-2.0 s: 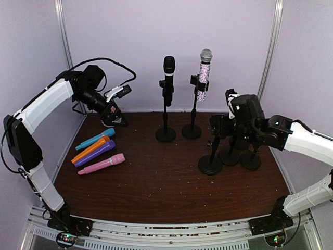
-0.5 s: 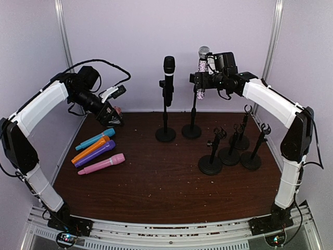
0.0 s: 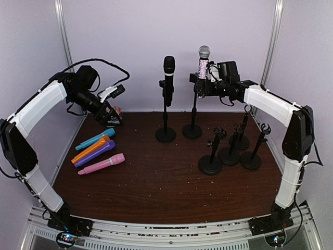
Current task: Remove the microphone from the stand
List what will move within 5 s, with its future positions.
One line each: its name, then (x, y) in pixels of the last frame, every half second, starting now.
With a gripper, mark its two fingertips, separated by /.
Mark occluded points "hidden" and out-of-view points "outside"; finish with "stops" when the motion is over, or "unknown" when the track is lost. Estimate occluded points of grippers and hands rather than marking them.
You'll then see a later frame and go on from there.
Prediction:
glittery pink microphone with silver head: (203, 71) (206, 73) (205, 73) (203, 73) (198, 81) (184, 94) (164, 101) (163, 105) (170, 110) (175, 112) (179, 110)
black microphone stand with round base: (194, 108) (196, 108) (196, 108) (195, 108) (192, 121) (177, 138) (161, 147) (159, 151) (161, 154) (163, 155) (165, 156)
robot's left gripper: (115, 116)/(122, 125) (114, 116)/(121, 125) (114, 116)/(121, 125) (114, 116)/(121, 125) (114, 116)/(120, 125) (114, 117)/(121, 125) (115, 116)/(119, 126) (127, 114)/(122, 126) (155, 110)/(144, 127) (162, 117)/(152, 132) (161, 120)/(156, 129)
robot's right gripper: (197, 87)/(215, 87) (196, 85)/(212, 83) (199, 81)/(209, 79) (200, 81)/(208, 80) (197, 87)/(206, 85) (184, 105)/(193, 102) (157, 114)/(166, 109) (158, 116)/(173, 109) (169, 109)/(179, 103) (164, 113)/(172, 108) (164, 113)/(172, 108)

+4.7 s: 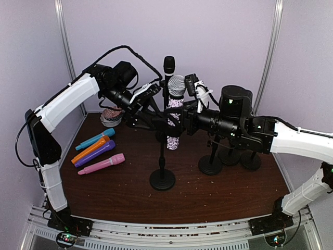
glittery pink microphone with silver head: (175, 112) (183, 109) (190, 106) (184, 104) (180, 103) (180, 103) (181, 103) (184, 106) (183, 107) (182, 108) (198, 100)
black microphone stand with round base: (163, 155) (167, 157) (170, 160) (175, 165) (175, 166) (168, 160) (160, 154) (158, 152) stops
robot's left gripper: (162, 118)/(154, 131) (161, 122)/(158, 127) (164, 119)/(157, 132) (163, 114)/(156, 132) (165, 121)/(154, 138) (158, 126)/(154, 133) (154, 110)/(150, 119) (154, 102)/(146, 125) (158, 110)/(149, 129) (156, 122)/(152, 130) (157, 119)/(150, 132)
robot's right gripper: (164, 112)/(173, 108) (164, 115)/(172, 111) (183, 102)/(191, 98) (179, 102)/(186, 98) (168, 103)/(175, 98) (167, 103)/(174, 97) (171, 101)/(179, 97) (178, 105)/(186, 101) (174, 107)/(181, 102) (173, 108)/(180, 102) (189, 102)/(197, 96)

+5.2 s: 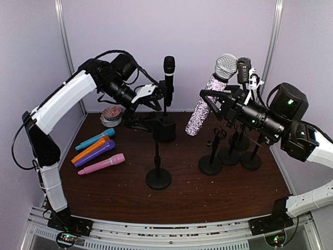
glittery pink microphone with silver head: (210, 94) (167, 102) (145, 89) (131, 96) (120, 121) (115, 143) (114, 147) (114, 152) (118, 155) stops
plain pink microphone: (102, 164) (102, 164) (102, 164) (102, 164) (102, 164) (102, 164) (102, 164) (103, 167) (104, 171) (105, 176) (105, 180)
robot's left gripper: (160, 111)/(152, 132) (145, 100)/(138, 122) (143, 111)/(140, 120) (128, 101)/(127, 106) (111, 130)/(113, 135) (101, 152)/(103, 158) (101, 153)/(103, 159) (101, 152)/(104, 159) (110, 137)/(114, 146) (103, 122)/(111, 136) (90, 112)/(101, 127)
robot's right gripper: (201, 93)/(207, 88) (157, 101)/(165, 96) (134, 87)/(143, 83) (133, 90)/(154, 81) (176, 102)/(196, 94) (183, 101)/(202, 96) (183, 103)/(201, 97) (166, 120)/(185, 109) (172, 138)/(189, 127) (160, 168)/(174, 159) (153, 163)/(166, 157)

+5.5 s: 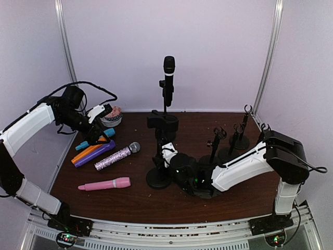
black microphone stand with round base: (160, 149) (157, 136) (154, 122) (151, 109) (150, 106) (150, 104) (146, 97) (141, 92) (137, 93) (136, 94) (146, 97)
robot's left gripper: (103, 131)/(109, 142) (118, 137)/(121, 148) (137, 134)/(135, 144) (139, 139)/(138, 142) (140, 138)/(140, 140) (141, 135)/(141, 137) (139, 132)/(139, 134) (136, 130)/(134, 131) (133, 130)/(131, 132) (134, 132)/(132, 134) (139, 127)/(139, 129)
robot's right gripper: (155, 159)/(159, 157) (156, 146)/(161, 144) (144, 123)/(148, 123) (139, 117)/(142, 117) (140, 116)/(144, 116) (140, 114)/(146, 114) (139, 108)/(153, 108) (136, 105)/(139, 106) (128, 103)/(130, 104) (129, 105)/(131, 105) (141, 106)/(147, 107)

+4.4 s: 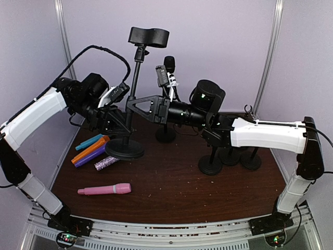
black microphone stand with round base: (134, 93) (145, 97) (148, 95) (144, 92) (140, 89) (136, 86) (135, 87) (138, 91) (139, 91) (141, 89) (138, 83)
robot's left gripper: (132, 132)/(130, 133) (138, 129)/(138, 131) (137, 122)/(137, 125) (138, 124)/(138, 126) (136, 123)/(134, 124) (134, 122)/(131, 123) (133, 123)/(130, 124) (134, 127)/(132, 129) (138, 121)/(138, 124) (136, 119)/(136, 121) (133, 119)/(132, 120)
robot's right gripper: (128, 105)/(129, 105) (138, 108)/(143, 107) (140, 104)/(146, 105) (141, 104)/(157, 105) (141, 94)/(145, 95) (128, 97)/(132, 98) (123, 96)/(125, 97) (125, 102)/(128, 101) (136, 102)/(142, 102) (132, 101)/(147, 101) (141, 86)/(148, 89)

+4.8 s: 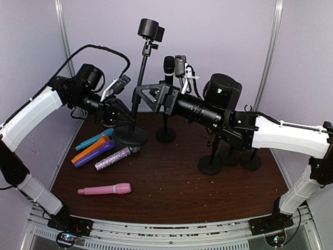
black microphone stand with round base: (140, 84) (135, 80) (130, 76) (132, 84) (135, 90) (139, 93) (145, 99) (143, 88) (141, 85) (147, 85) (152, 90)
robot's left gripper: (135, 120)/(133, 122) (131, 119)/(128, 120) (130, 118)/(127, 119) (131, 124)/(128, 125) (134, 125)/(133, 127) (136, 122)/(136, 122) (140, 120)/(136, 126) (139, 127)/(138, 128) (135, 127)/(133, 129) (132, 126)/(129, 127) (136, 121)/(135, 124)
robot's right gripper: (137, 89)/(150, 91) (130, 96)/(132, 98) (120, 93)/(120, 95) (122, 99)/(122, 100) (127, 106)/(132, 106) (134, 106)/(140, 105) (137, 113)/(143, 112) (131, 101)/(137, 101) (130, 100)/(134, 100) (130, 96)/(135, 99) (143, 96)/(155, 100)

